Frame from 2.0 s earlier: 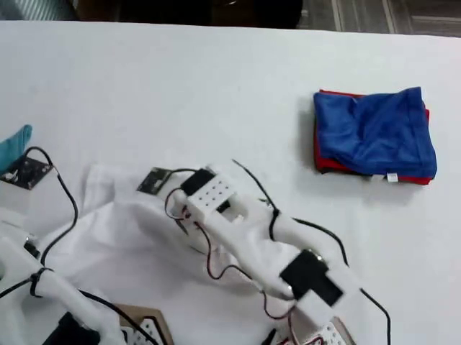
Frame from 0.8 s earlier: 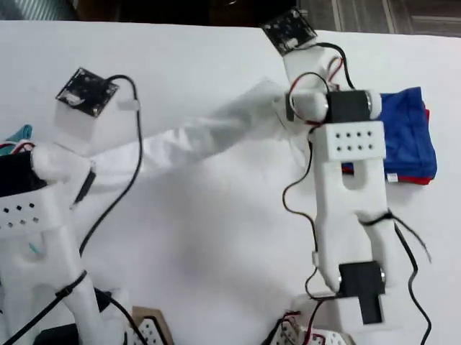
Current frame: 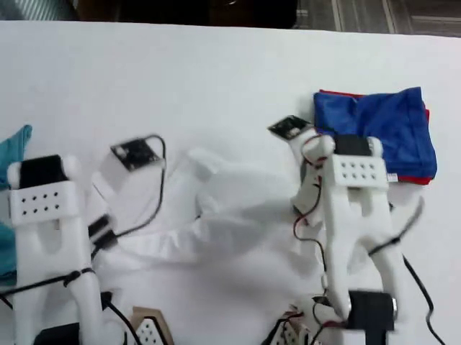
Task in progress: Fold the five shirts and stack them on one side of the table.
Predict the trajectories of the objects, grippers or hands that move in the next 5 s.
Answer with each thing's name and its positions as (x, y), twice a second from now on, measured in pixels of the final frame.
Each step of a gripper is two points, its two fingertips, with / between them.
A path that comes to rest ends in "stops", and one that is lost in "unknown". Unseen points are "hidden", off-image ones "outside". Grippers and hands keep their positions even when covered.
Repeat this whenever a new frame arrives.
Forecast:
white printed T-shirt: (216, 217) (222, 227) (224, 226) (226, 225) (224, 220) (203, 230) (195, 233) (197, 226) (200, 217) (214, 224) (228, 231)
left gripper: (110, 248)/(95, 241) (165, 165)/(147, 161) (180, 159)/(168, 156) (194, 153)/(189, 152) (154, 165)/(149, 164) (108, 205)/(103, 202) (100, 201)/(87, 198) (101, 200)/(91, 196) (103, 201)/(98, 199) (139, 184)/(130, 181) (174, 167)/(162, 163)
right gripper: (310, 209)/(316, 207) (323, 249)/(333, 245) (330, 250)/(342, 246) (338, 251)/(351, 248) (336, 234)/(351, 231) (286, 193)/(302, 188) (236, 187)/(248, 182) (245, 176)/(254, 173) (268, 162)/(274, 160) (296, 191)/(306, 188) (325, 219)/(339, 217)

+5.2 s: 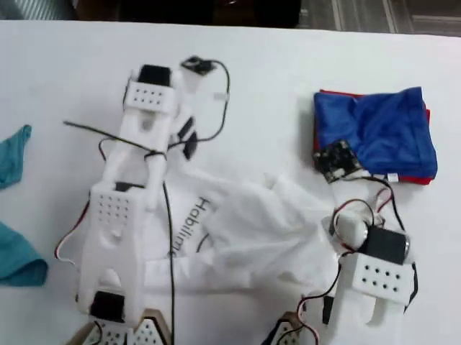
white printed T-shirt: (234, 234) (235, 239) (235, 240) (234, 239) (232, 237) (202, 227) (178, 227) (164, 227) (166, 225) (174, 222) (183, 224)
left gripper: (189, 160)/(174, 156) (163, 223)/(143, 208) (150, 211)/(133, 199) (148, 208)/(137, 201) (145, 201)/(139, 197) (114, 164)/(108, 162) (86, 175)/(81, 175) (69, 183)/(64, 183) stops
right gripper: (336, 231)/(352, 228) (342, 230)/(357, 227) (340, 229)/(355, 226) (340, 229)/(355, 226) (340, 229)/(355, 226) (316, 222)/(332, 219) (254, 206)/(269, 200) (215, 199)/(227, 192) (223, 193)/(230, 189) (259, 200)/(264, 197) (293, 228)/(301, 224)

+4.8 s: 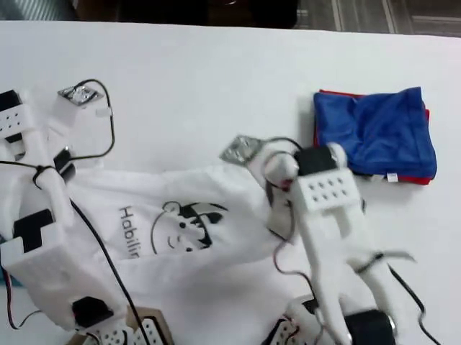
white printed T-shirt: (181, 224) (186, 224) (191, 224) (191, 224) (191, 224) (189, 217) (186, 198) (185, 202) (177, 214) (174, 217) (173, 218)
left gripper: (69, 183)/(64, 183) (69, 183)/(64, 183) (69, 183)/(64, 183) (69, 183)/(64, 183) (69, 183)/(64, 183) (66, 173)/(61, 173) (59, 149)/(54, 149) (69, 172)/(64, 172) (66, 193)/(61, 193) stops
right gripper: (286, 231)/(291, 228) (304, 223)/(315, 219) (323, 215)/(339, 210) (294, 196)/(307, 192) (253, 175)/(262, 172) (243, 148)/(248, 146) (255, 106)/(260, 104) (261, 123)/(266, 120) (255, 160)/(261, 157) (256, 179)/(270, 171) (235, 190)/(248, 181)

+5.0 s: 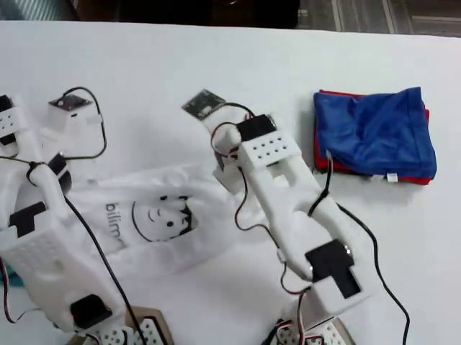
white printed T-shirt: (173, 218) (172, 219) (172, 218) (173, 218) (172, 218) (172, 218) (172, 218) (175, 209) (182, 191) (187, 178) (186, 164)
left gripper: (66, 193)/(61, 193) (66, 193)/(61, 193) (66, 193)/(61, 193) (66, 193)/(61, 193) (66, 193)/(61, 193) (66, 193)/(61, 193) (66, 193)/(61, 193) (60, 186)/(55, 186) (46, 172)/(41, 172) (31, 156)/(26, 156) (21, 136)/(15, 136)
right gripper: (235, 190)/(248, 181) (237, 202)/(250, 193) (239, 195)/(252, 187) (244, 188)/(257, 180) (240, 191)/(253, 182) (233, 197)/(246, 188) (233, 200)/(243, 193) (250, 167)/(256, 164) (272, 99)/(278, 98) (287, 47)/(296, 48) (307, 36)/(319, 35)

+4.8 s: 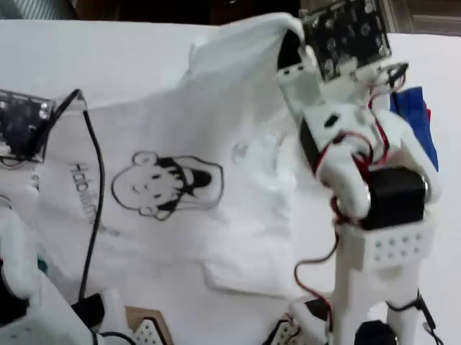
white printed T-shirt: (186, 168) (187, 158) (200, 172) (185, 156) (193, 151) (194, 149) (195, 165) (196, 187) (195, 198) (194, 198) (195, 181)
left gripper: (24, 134)/(18, 134) (18, 140)/(12, 140) (19, 147)/(13, 147) (38, 101)/(33, 101) (67, 97)/(62, 97) (77, 84)/(72, 84) (79, 111)/(74, 110) (83, 174)/(78, 172) (82, 213)/(77, 212) (84, 212)/(79, 210) (80, 158)/(75, 157)
right gripper: (291, 29)/(300, 31) (332, 45)/(347, 42) (351, 79)/(369, 73) (275, 28)/(282, 27) (268, 32)/(275, 31) (273, 35)/(280, 34) (279, 78)/(285, 77) (285, 132)/(290, 130) (288, 195)/(294, 193) (290, 213)/(295, 211) (280, 153)/(286, 151)

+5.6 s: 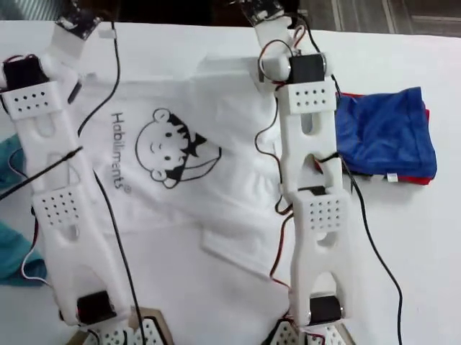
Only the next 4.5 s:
white printed T-shirt: (195, 162) (196, 169) (197, 181) (196, 192) stops
left gripper: (76, 94)/(71, 93) (74, 121)/(69, 120) (77, 162)/(72, 161) (84, 192)/(78, 191) (88, 208)/(83, 207) (93, 223)/(87, 221) (89, 216)/(80, 213) (71, 185)/(60, 183) (76, 181)/(66, 178) (79, 180)/(72, 178)
right gripper: (269, 80)/(274, 79) (267, 92)/(273, 91) (270, 108)/(275, 106) (276, 150)/(282, 148) (291, 184)/(297, 182) (297, 207)/(303, 204) (295, 206)/(304, 203) (290, 188)/(304, 185) (274, 172)/(289, 167) (270, 158)/(280, 154)

